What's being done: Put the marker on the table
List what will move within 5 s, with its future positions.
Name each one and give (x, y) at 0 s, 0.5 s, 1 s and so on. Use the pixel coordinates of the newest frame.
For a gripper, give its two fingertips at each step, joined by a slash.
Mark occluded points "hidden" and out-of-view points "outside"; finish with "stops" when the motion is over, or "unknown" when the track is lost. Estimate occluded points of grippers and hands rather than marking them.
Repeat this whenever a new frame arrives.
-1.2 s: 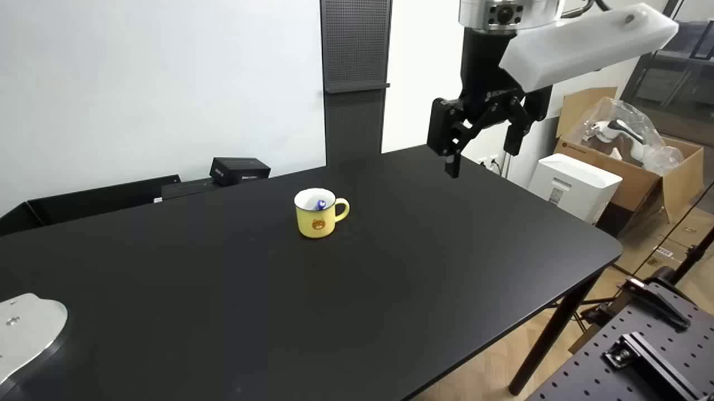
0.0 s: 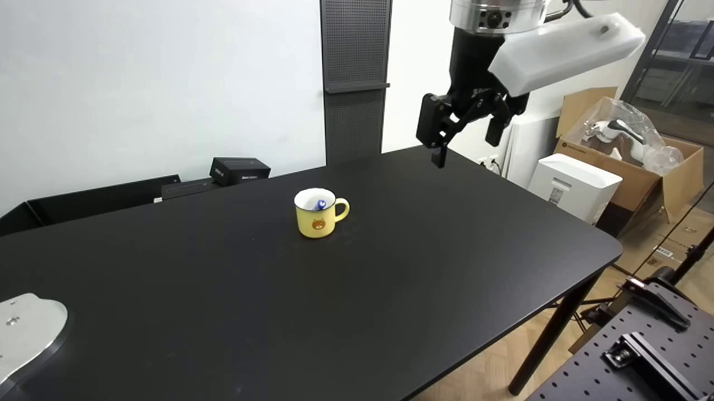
marker with blue cap: (315, 213) (315, 213) (315, 213) (315, 213) (315, 213) (314, 213) (313, 212) (312, 212) (312, 199) (313, 179) (329, 157)
gripper: (488, 142)/(439, 162) (424, 149)/(388, 167) (380, 148)/(348, 166) (362, 153)/(331, 173) (366, 160)/(336, 180) (351, 179)/(325, 204) (333, 187)/(311, 212) (322, 198)/(310, 211) (318, 197)/(312, 203) (320, 176)/(313, 181) (334, 133)/(327, 138)

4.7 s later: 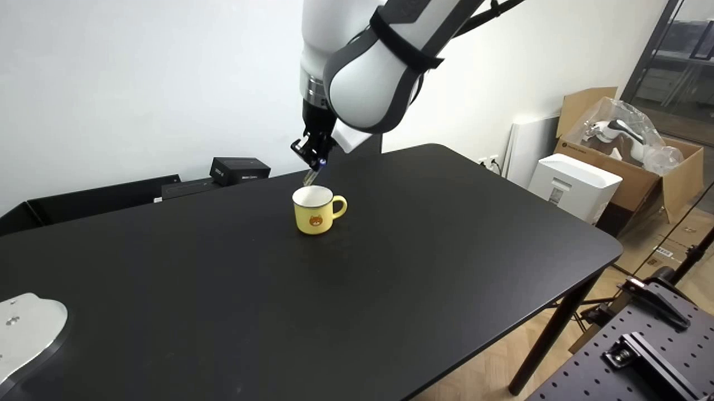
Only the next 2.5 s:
marker with blue cap: (314, 173) (337, 149) (348, 164) (357, 188) (361, 200) (361, 203)
gripper: (320, 163)/(314, 167) (344, 131)/(337, 136) (358, 154)/(352, 159) (367, 181)/(361, 185) (373, 195)/(368, 199) (373, 193)/(363, 200)

